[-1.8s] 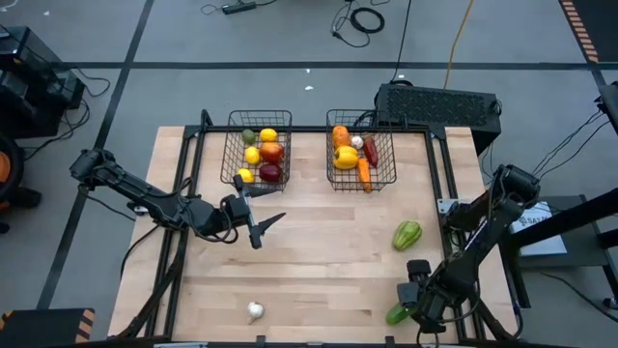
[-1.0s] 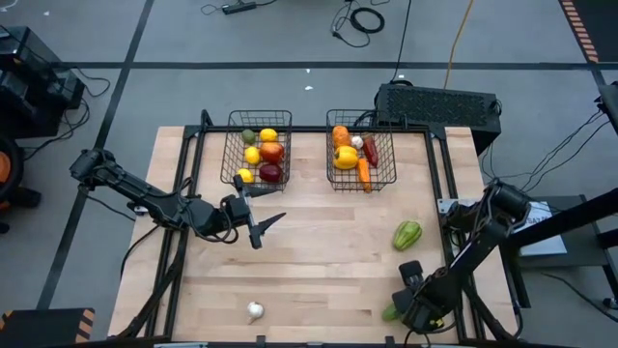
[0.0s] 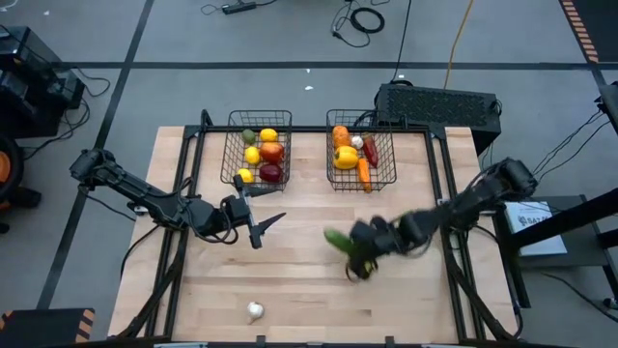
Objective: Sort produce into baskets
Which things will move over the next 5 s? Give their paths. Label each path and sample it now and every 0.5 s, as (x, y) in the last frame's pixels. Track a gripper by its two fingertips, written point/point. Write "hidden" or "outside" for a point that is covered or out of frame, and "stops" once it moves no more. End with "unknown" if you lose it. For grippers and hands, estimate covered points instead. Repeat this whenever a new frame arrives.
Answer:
dark green cucumber: (342, 243) (344, 162) (351, 148) (358, 148) (362, 151) (366, 155) (369, 158) stops
white garlic bulb: (255, 310) (255, 310) (255, 310) (255, 310) (255, 310) (255, 310) (255, 310) (255, 310) (255, 310) (257, 311) (272, 285)
robot's left gripper: (279, 190)/(286, 213) (279, 194)/(285, 217) (278, 194)/(285, 218) (278, 194)/(285, 218) (277, 209)/(281, 232) (254, 276)/(249, 298) (242, 299)/(240, 320) (250, 296)/(251, 317) (255, 301)/(255, 324) (258, 304)/(257, 320) (272, 288)/(271, 302)
robot's right gripper: (352, 259)/(356, 249) (343, 180)/(351, 173) (353, 161)/(362, 155) (359, 159)/(370, 154) (358, 163)/(373, 153) (350, 200)/(362, 185) (342, 219)/(353, 203) stops

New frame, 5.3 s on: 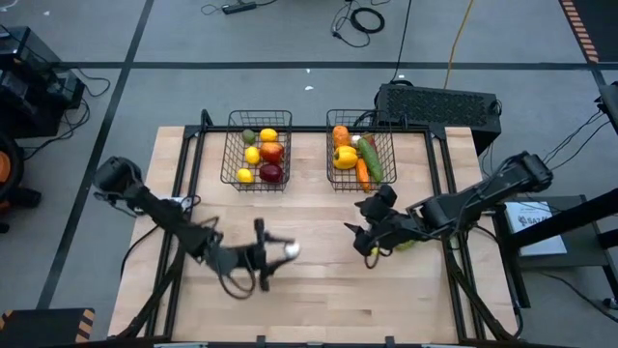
white garlic bulb: (291, 249) (321, 184) (343, 167) (346, 174) (354, 182) (354, 182) (354, 182) (354, 182) (354, 182) hidden hidden
light green ridged chayote: (407, 235) hidden hidden hidden hidden hidden (408, 235) (408, 233) (403, 230) (387, 212) (364, 184)
robot's left gripper: (293, 246)/(294, 261) (321, 172)/(326, 187) (344, 159)/(347, 171) (341, 152)/(347, 170) (322, 174)/(327, 194) (310, 196)/(313, 217) (310, 197)/(313, 217) (311, 196)/(313, 217) (311, 197)/(313, 218) (311, 197)/(313, 218) (299, 189)/(302, 211)
robot's right gripper: (345, 223)/(354, 205) (354, 235)/(362, 214) (356, 236)/(364, 216) (371, 232)/(383, 217) (396, 240)/(413, 231) (395, 234)/(416, 229) (391, 237)/(417, 235) (395, 238)/(421, 238) (394, 229)/(415, 227) (393, 229)/(412, 227) (361, 220)/(381, 213)

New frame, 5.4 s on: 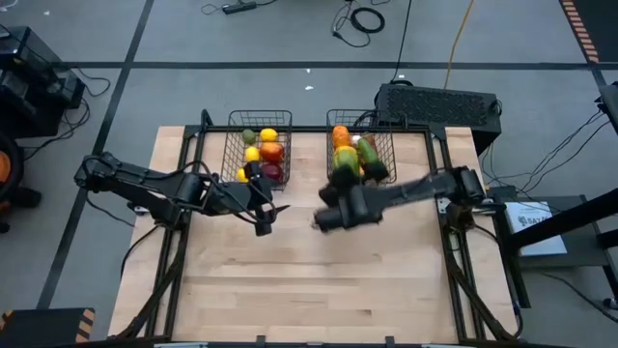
light green ridged chayote: (346, 161) (348, 160) (350, 158) (359, 167) (360, 171) stops
robot's left gripper: (285, 184)/(289, 205) (284, 184)/(289, 205) (286, 181)/(292, 202) (286, 180)/(291, 202) (283, 174)/(290, 195) (285, 191)/(289, 208) (272, 203)/(273, 205) (263, 213)/(263, 214) (254, 215)/(254, 215) (251, 211)/(251, 211) (248, 205)/(249, 205)
robot's right gripper: (340, 171)/(360, 161) (351, 154)/(366, 143) (341, 161)/(357, 147) (344, 168)/(359, 152) (373, 183)/(389, 170) (370, 209)/(376, 200) (387, 210)/(387, 210) (382, 225)/(382, 225) (380, 228)/(380, 228) (379, 220)/(379, 220) (383, 217)/(383, 217)

